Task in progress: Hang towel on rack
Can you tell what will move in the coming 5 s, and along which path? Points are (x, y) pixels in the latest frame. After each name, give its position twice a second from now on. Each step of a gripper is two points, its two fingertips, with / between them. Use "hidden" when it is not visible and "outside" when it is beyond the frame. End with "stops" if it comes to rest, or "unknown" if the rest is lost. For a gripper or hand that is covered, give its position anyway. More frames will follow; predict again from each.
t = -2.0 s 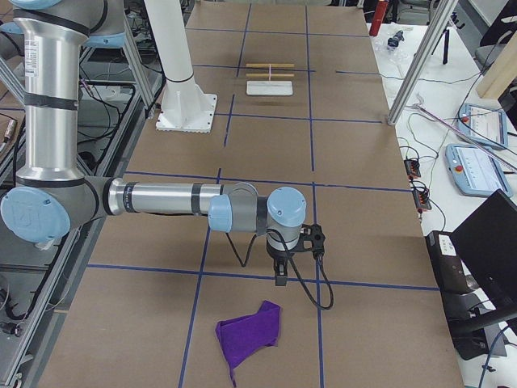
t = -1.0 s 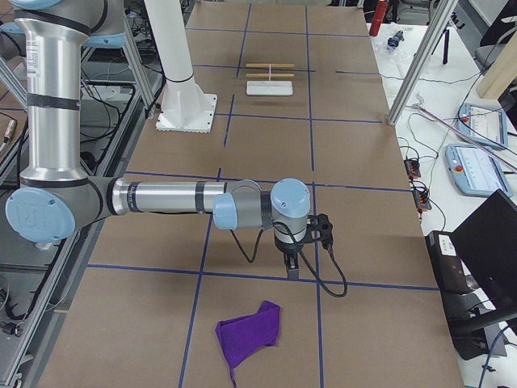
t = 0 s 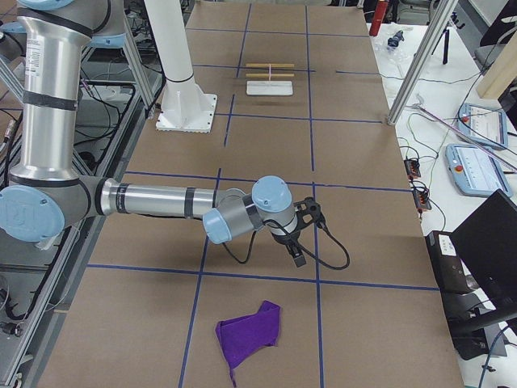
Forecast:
purple towel: (248, 335) (248, 335) (248, 335) (248, 335) (251, 333) (261, 326) (271, 319) (282, 267) (296, 195) (306, 128) (290, 92)
robot's left gripper: outside outside outside outside outside outside outside/(299, 3) outside/(314, 6) (312, 20)/(314, 24) (301, 50)/(309, 50) (302, 60)/(312, 60)
robot's right gripper: (287, 236)/(299, 261) (260, 271)/(271, 296) (243, 299)/(253, 325) (227, 310)/(237, 332) (222, 322)/(228, 334) (226, 328)/(227, 329) (252, 302)/(253, 303) (280, 243)/(281, 244) (295, 163)/(296, 164) (299, 98)/(300, 99) (288, 69)/(288, 70)

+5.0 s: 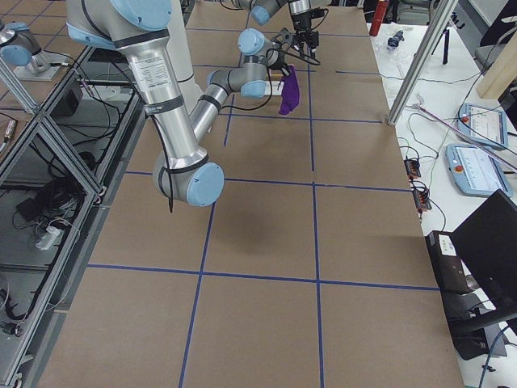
purple towel: (290, 92) (290, 88) (291, 86) (290, 86) (290, 91) (289, 96) hidden hidden hidden (278, 78) (278, 78)
robot's left gripper: (302, 60)/(312, 60) (297, 67)/(308, 67) (291, 73)/(302, 73) (291, 76)/(298, 76) (295, 76)/(295, 76) (294, 75)/(294, 75) (288, 65)/(289, 65) (280, 55)/(281, 55) (278, 53)/(278, 53) (279, 52)/(279, 55) (288, 35)/(286, 41)
robot's right gripper: (288, 69)/(288, 70) (286, 62)/(286, 63) (286, 58)/(287, 59) (286, 58)/(287, 58) (286, 58)/(286, 59) (280, 63)/(285, 71) (281, 84)/(289, 99) (286, 124)/(297, 136) (288, 155)/(302, 169) (286, 178)/(298, 194) (280, 216)/(288, 238)

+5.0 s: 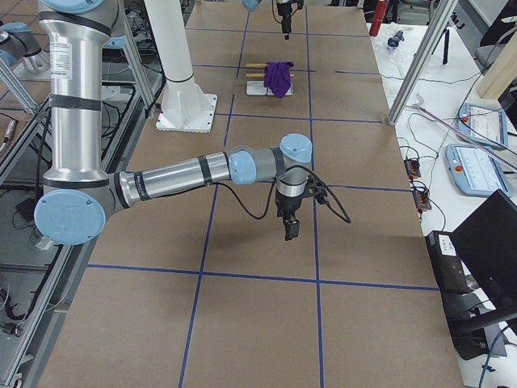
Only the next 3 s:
robot's left gripper: (288, 35)/(286, 41) (293, 11)/(290, 19) outside/(283, 1) stops
robot's right gripper: (280, 216)/(288, 238) (265, 242)/(267, 270) (265, 246)/(266, 274) (269, 243)/(270, 271) stops

